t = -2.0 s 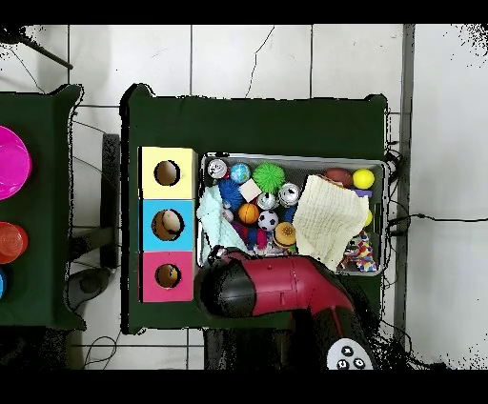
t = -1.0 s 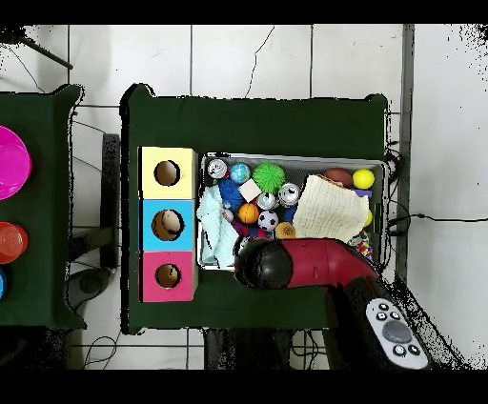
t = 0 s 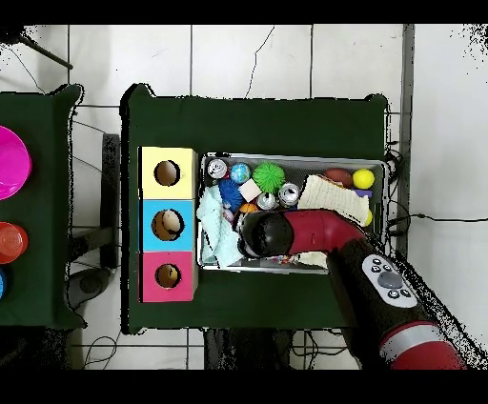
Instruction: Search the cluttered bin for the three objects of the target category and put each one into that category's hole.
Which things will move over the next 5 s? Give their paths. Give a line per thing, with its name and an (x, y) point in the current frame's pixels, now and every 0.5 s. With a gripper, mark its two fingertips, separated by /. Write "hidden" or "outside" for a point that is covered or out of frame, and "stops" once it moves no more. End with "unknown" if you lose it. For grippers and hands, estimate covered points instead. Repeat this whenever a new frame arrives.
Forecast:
gripper: (248, 224)/(248, 224) (258, 217)/(258, 217) (267, 211)/(267, 211) (269, 206)/(269, 206) (274, 204)/(274, 204) (291, 204)/(291, 204) (295, 203)/(295, 203) (308, 202)/(310, 202) (306, 199)/(319, 205) (304, 197)/(317, 203) (306, 192)/(319, 197)

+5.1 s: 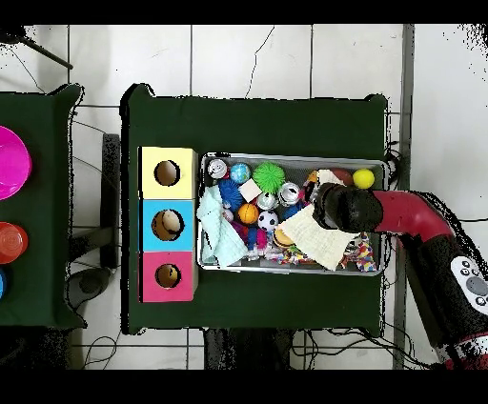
pale yellow cloth: (327, 221) (327, 219) (328, 218) (329, 216) (329, 216) (328, 217) (325, 217) (322, 216) stops
gripper: (307, 189)/(320, 194) (308, 186)/(322, 189) (308, 183)/(322, 186) (317, 173)/(332, 176) (325, 169)/(341, 173) (317, 176)/(332, 179) (301, 187)/(315, 189) (306, 186)/(306, 186) stops

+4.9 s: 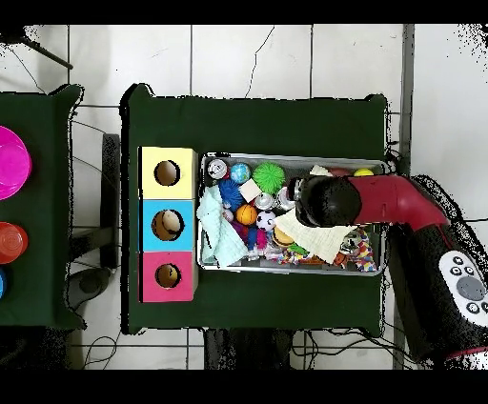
pale yellow cloth: (319, 213) (319, 213) (319, 213) (319, 213) (318, 212) (313, 206) (309, 201) (305, 199) (303, 199) (292, 196) (273, 208)
gripper: (305, 186)/(305, 186) (296, 183)/(296, 183) (293, 189)/(309, 191) (307, 191)/(321, 195) (302, 189)/(315, 192) (286, 178)/(298, 181) (287, 174)/(287, 174) (282, 174)/(282, 174) (285, 180)/(285, 180) (282, 186)/(282, 186) (264, 204)/(264, 204)

